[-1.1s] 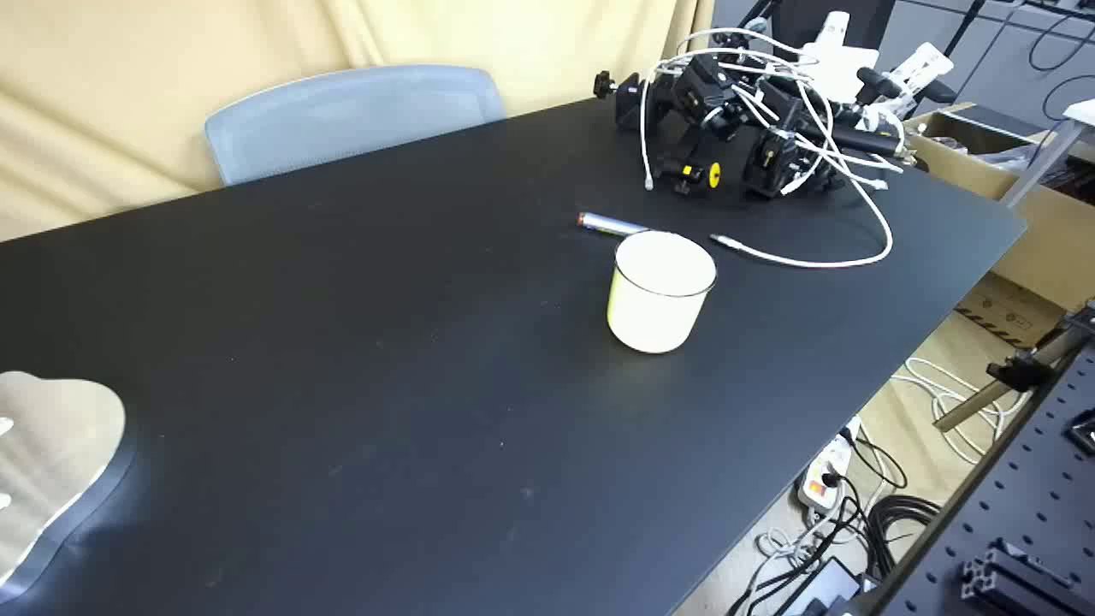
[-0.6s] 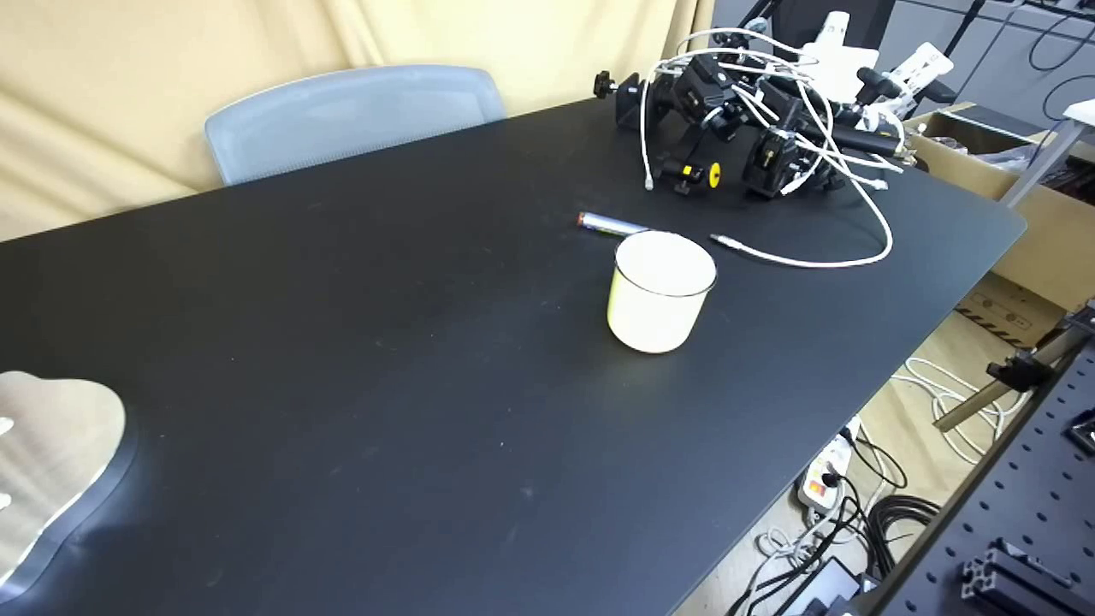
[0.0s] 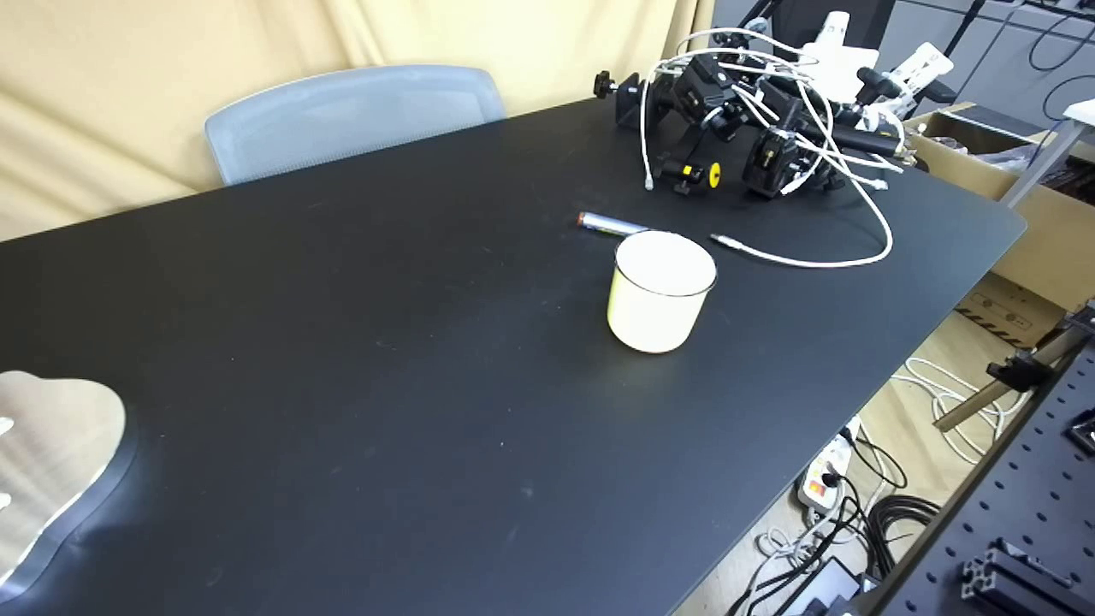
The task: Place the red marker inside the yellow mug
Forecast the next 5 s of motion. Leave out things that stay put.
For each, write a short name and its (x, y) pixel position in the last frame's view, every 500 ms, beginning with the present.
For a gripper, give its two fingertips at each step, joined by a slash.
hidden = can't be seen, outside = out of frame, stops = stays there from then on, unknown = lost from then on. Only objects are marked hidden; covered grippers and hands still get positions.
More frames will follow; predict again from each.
black robot gripper: outside outside outside outside outside (725, 78)/(736, 56) (699, 121)/(711, 96) (670, 170)/(684, 142) (625, 207)/(644, 176) (613, 229)/(633, 197) (615, 229)/(630, 206)

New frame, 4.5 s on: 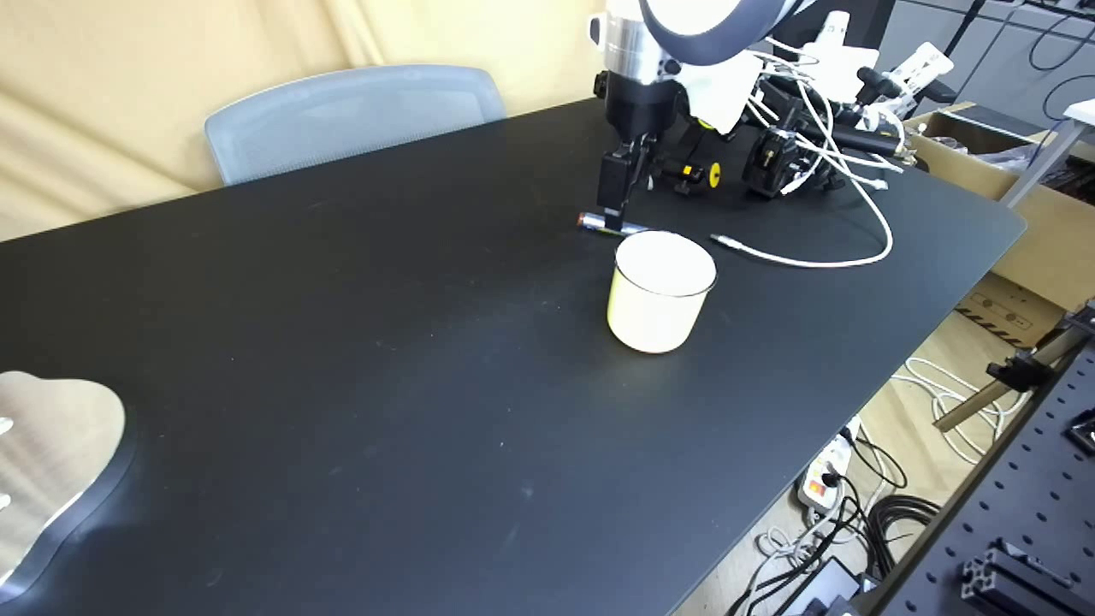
red marker: (635, 233) (637, 231) (639, 230) (653, 215) (692, 172) (727, 156) (753, 192) (733, 221) (719, 238) (689, 264) (679, 274)
black robot gripper: (613, 229)/(633, 197) (615, 229)/(630, 205) (618, 229)/(627, 213) (633, 218)/(637, 206) (673, 184)/(676, 168) (708, 173)/(709, 154) (732, 210)/(731, 192) (716, 239)/(715, 221) (704, 254)/(705, 237) (684, 257)/(696, 236) (654, 252)/(664, 212)

